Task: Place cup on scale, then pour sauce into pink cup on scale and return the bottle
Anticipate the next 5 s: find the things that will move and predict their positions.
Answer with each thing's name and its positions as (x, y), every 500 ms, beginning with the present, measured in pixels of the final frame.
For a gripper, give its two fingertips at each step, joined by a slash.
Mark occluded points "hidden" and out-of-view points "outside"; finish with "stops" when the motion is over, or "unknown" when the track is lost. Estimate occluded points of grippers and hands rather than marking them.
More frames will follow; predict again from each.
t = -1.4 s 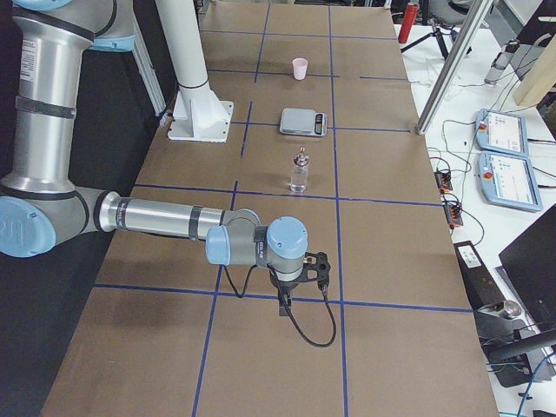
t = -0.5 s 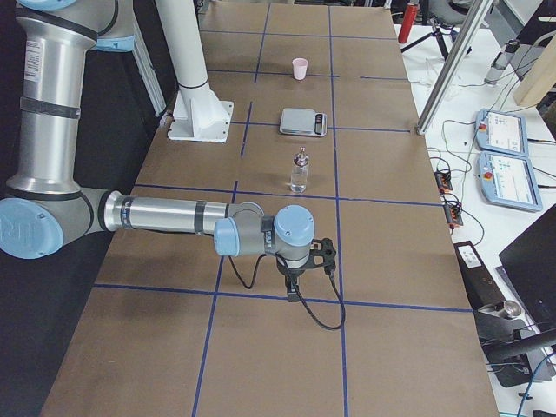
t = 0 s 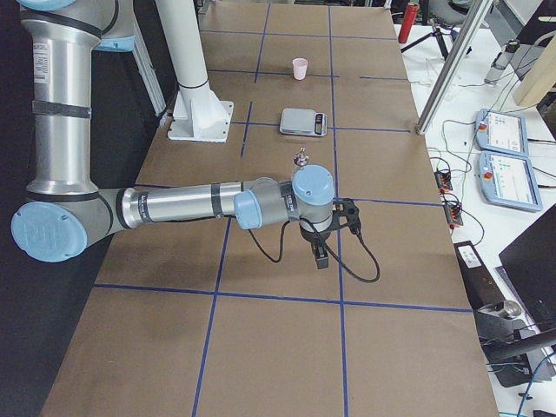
pink cup: (300, 69) (300, 69) (300, 69) (300, 69) (300, 69) (300, 69) (301, 70) (303, 73) (304, 75) (305, 88) (306, 100)
robot's left gripper: outside outside (330, 27)/(323, 30) (319, 41)/(316, 48) (306, 56)/(305, 62) (303, 60)/(301, 66) (301, 64)/(301, 65) (301, 64)/(301, 64) (306, 69)/(306, 70) (305, 87)/(305, 87) (306, 100)/(306, 101)
robot's right gripper: (313, 234)/(321, 262) (317, 217)/(327, 244) stops

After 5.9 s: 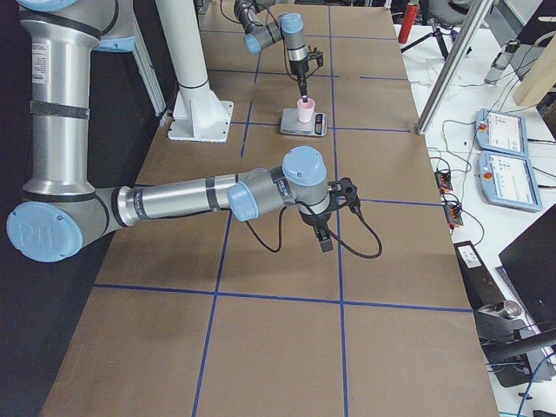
robot's left gripper: (304, 98)/(305, 103) (310, 71)/(306, 80) (336, 24)/(330, 34) outside/(340, 1) outside outside stops
robot's right gripper: (317, 219)/(326, 246) (317, 212)/(326, 239) (317, 165)/(322, 191) (306, 129)/(308, 152) (286, 128)/(287, 148) (276, 141)/(276, 158) (281, 167)/(282, 185) (287, 167)/(288, 184) (295, 169)/(296, 185) (300, 168)/(301, 184) (302, 167)/(303, 183)

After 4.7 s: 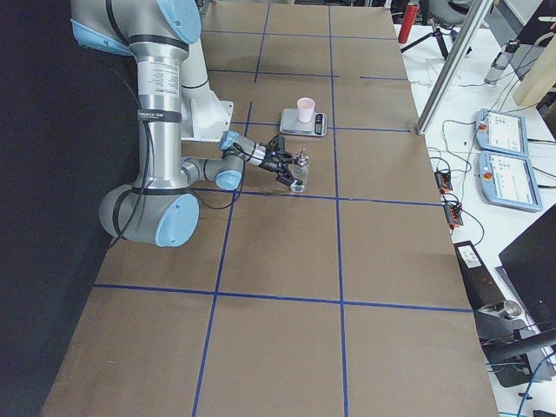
clear glass sauce bottle: (299, 172) (302, 165) (305, 158) (308, 150) (313, 136) (317, 121) (319, 114) stops
robot's right gripper: (301, 167)/(302, 183) (304, 169)/(304, 181) (307, 164)/(308, 175) (312, 151)/(315, 160) (317, 139)/(321, 146) (322, 125)/(326, 127) (323, 121)/(327, 117) (323, 125)/(327, 116) (324, 124)/(328, 112) stops

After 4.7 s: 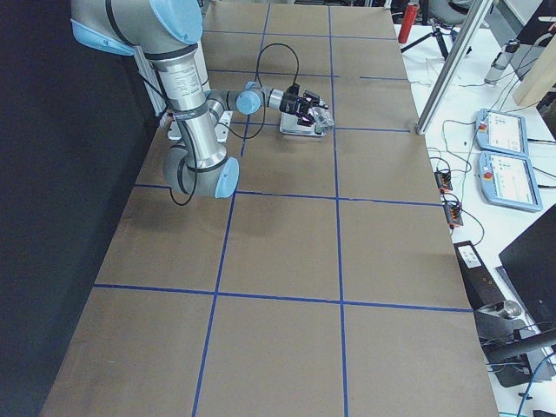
clear glass sauce bottle: (319, 116) (319, 116) (319, 116) (318, 116) (317, 115) (316, 115) (311, 130) (307, 145) (304, 155) (302, 162) (300, 169)
robot's right gripper: (324, 123)/(328, 109) (324, 123)/(328, 109) (324, 123)/(328, 109) (324, 122)/(328, 109) (324, 122)/(327, 110) (320, 119)/(324, 116) (318, 115)/(321, 121) (310, 139)/(313, 149) (307, 160)/(309, 171) (306, 166)/(308, 177) (305, 167)/(307, 178)

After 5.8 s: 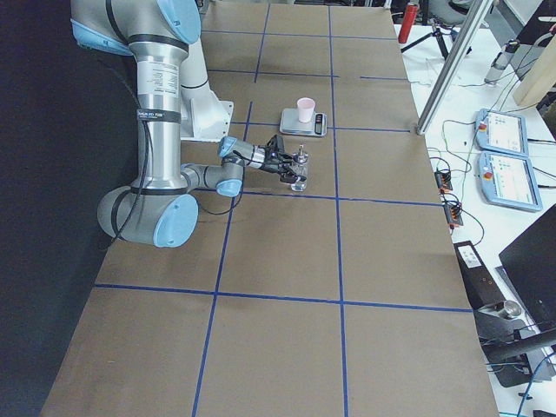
robot's right gripper: (303, 168)/(305, 179) (301, 165)/(304, 181) (301, 166)/(304, 182) (295, 172)/(297, 190) (288, 166)/(291, 185) (284, 173)/(287, 190) (280, 189)/(284, 206) (291, 207)/(298, 226) (300, 224)/(306, 247) (313, 240)/(319, 268) (298, 264)/(300, 295)

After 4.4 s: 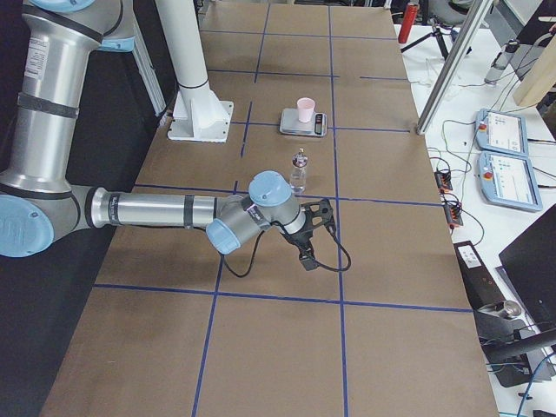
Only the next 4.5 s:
robot's right gripper: (310, 238)/(316, 265) (306, 255)/(309, 286) (286, 278)/(285, 309) (294, 261)/(296, 290) (298, 254)/(301, 283) stops

